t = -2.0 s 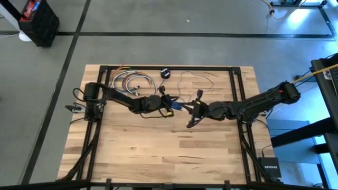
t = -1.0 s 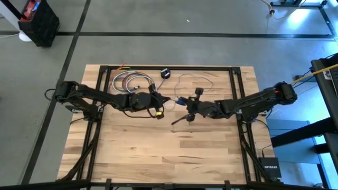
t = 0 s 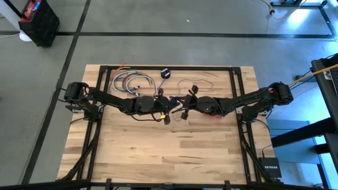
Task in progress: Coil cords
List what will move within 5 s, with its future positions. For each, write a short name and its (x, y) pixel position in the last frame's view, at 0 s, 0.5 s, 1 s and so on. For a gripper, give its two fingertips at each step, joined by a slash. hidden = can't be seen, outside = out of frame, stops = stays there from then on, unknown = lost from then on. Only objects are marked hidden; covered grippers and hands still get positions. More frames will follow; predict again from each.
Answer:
blue cord winder: (174, 100) (173, 98) (172, 97) (172, 97) (172, 97) (172, 98) (176, 103) (178, 105) (178, 105) (172, 101) (170, 98)
robot's left gripper: (180, 106)/(180, 106) (180, 107)/(180, 109) (179, 108)/(180, 114) (178, 105)/(180, 111) (176, 109)/(177, 114) (176, 109)/(176, 109) (172, 104)/(172, 104) (165, 99)/(165, 99) (169, 103)/(169, 103) (176, 106)/(176, 106) (179, 107)/(179, 108)
robot's right gripper: (175, 97)/(175, 97) (175, 96)/(175, 96) (175, 95)/(175, 95) (174, 95)/(174, 95) (175, 95)/(175, 95) (174, 97)/(174, 97) (179, 103)/(179, 102) (181, 105)/(181, 104) (180, 103)/(180, 103) (174, 99)/(174, 99) (173, 96)/(173, 95)

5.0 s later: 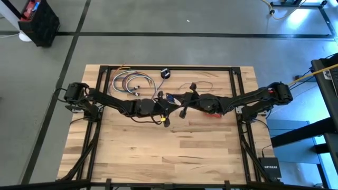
blue cord winder: (170, 98) (170, 95) (170, 95) (171, 94) (172, 92) (173, 92) (172, 93) (174, 98) (176, 102) (175, 102) (173, 99)
robot's left gripper: (179, 107)/(179, 108) (177, 106)/(178, 111) (173, 108)/(174, 113) (172, 106)/(173, 111) (173, 105)/(174, 110) (176, 107)/(176, 112) (178, 109)/(178, 110) (177, 104)/(177, 104) (168, 99)/(168, 99) (167, 100)/(168, 100) (175, 108)/(175, 108)
robot's right gripper: (173, 96)/(173, 95) (173, 93)/(173, 93) (174, 91)/(174, 91) (174, 92)/(174, 92) (176, 90)/(176, 90) (176, 91)/(176, 90) (176, 91)/(176, 91) (175, 99)/(175, 98) (177, 104)/(177, 104) (178, 99)/(178, 99) (173, 97)/(173, 97)

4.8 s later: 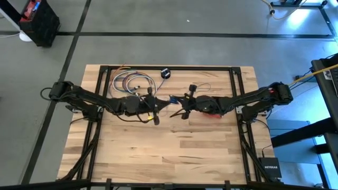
thin white cord: (185, 96) (183, 100) (183, 100) (183, 102) (183, 102) (183, 103) (183, 102) (183, 102) (183, 101) (183, 99) (184, 93)
blue cord winder: (173, 100) (172, 98) (172, 97) (173, 96) (173, 95) (173, 95) (173, 95) (173, 94) (173, 92) (174, 87) (175, 79)
robot's left gripper: (170, 102)/(170, 102) (173, 109)/(174, 111) (163, 109)/(164, 115) (162, 108)/(163, 114) (166, 113)/(167, 118) (167, 115)/(168, 120) (164, 104)/(166, 109) (169, 103)/(171, 109) (170, 105)/(171, 111) (170, 103)/(171, 109) (168, 96)/(170, 102)
robot's right gripper: (175, 98)/(175, 98) (174, 96)/(174, 95) (175, 95)/(175, 95) (175, 93)/(175, 93) (175, 93)/(175, 93) (175, 93)/(175, 93) (175, 93)/(175, 93) (176, 90)/(176, 90) (176, 91)/(176, 91) (177, 86)/(177, 86) (178, 75)/(178, 75)

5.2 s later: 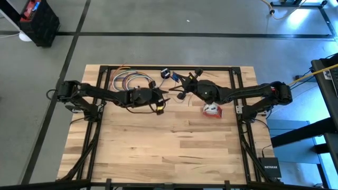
thin white cord: (184, 92) (184, 92) (183, 93) (181, 94) (180, 95) (177, 95) (177, 95) (177, 94) stops
blue cord winder: (175, 77) (174, 78) (173, 79) (169, 83) (168, 89) (169, 92) (167, 89) stops
robot's left gripper: (169, 93)/(170, 98) (168, 92)/(170, 98) (170, 93)/(170, 94) (174, 96)/(174, 96) (166, 91)/(166, 91) (162, 88)/(162, 89) (167, 92)/(167, 92) (168, 99)/(168, 99) (155, 90)/(157, 94) (151, 82)/(152, 87) (156, 81)/(157, 85)
robot's right gripper: (178, 75)/(178, 75) (178, 76)/(178, 76) (177, 77)/(177, 77) (172, 81)/(172, 81) (171, 88)/(171, 88) (171, 91)/(171, 91) (169, 87)/(169, 87) stops

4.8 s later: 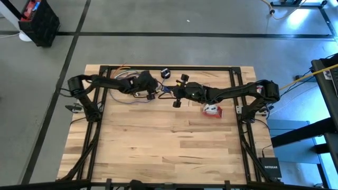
thin white cord: (177, 92) (177, 92) (177, 92) (177, 92) (177, 92) (173, 95) (171, 98) stops
robot's left gripper: (155, 82)/(156, 87) (156, 84)/(156, 84) (154, 81)/(154, 82) (154, 79)/(156, 84) (157, 85)/(157, 86) (155, 95)/(155, 95) (149, 101)/(149, 101) (153, 113)/(153, 114) (155, 115)/(153, 122) (156, 98)/(158, 104) (160, 92)/(161, 96)

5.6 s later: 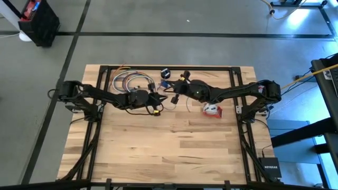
blue cord winder: (164, 84) (163, 87) (163, 86) (165, 86) (171, 90) (175, 94) (170, 91) (166, 88) (165, 86) (165, 84) (164, 83)
robot's left gripper: (167, 97)/(167, 97) (168, 93)/(168, 93) (172, 93)/(172, 94) (169, 93)/(169, 93) (166, 94)/(166, 94) (164, 89)/(165, 89) (166, 92)/(166, 92) (168, 92)/(168, 92) (165, 91)/(165, 91) (167, 89)/(167, 89) (171, 91)/(171, 91)
robot's right gripper: (167, 82)/(167, 81) (166, 85)/(166, 85) (164, 85)/(164, 85) (166, 86)/(166, 85) (174, 89)/(175, 89) (179, 94)/(179, 94) (171, 89)/(171, 89) (168, 84)/(168, 84) (170, 81)/(170, 81) (168, 80)/(168, 80) (166, 80)/(166, 80)

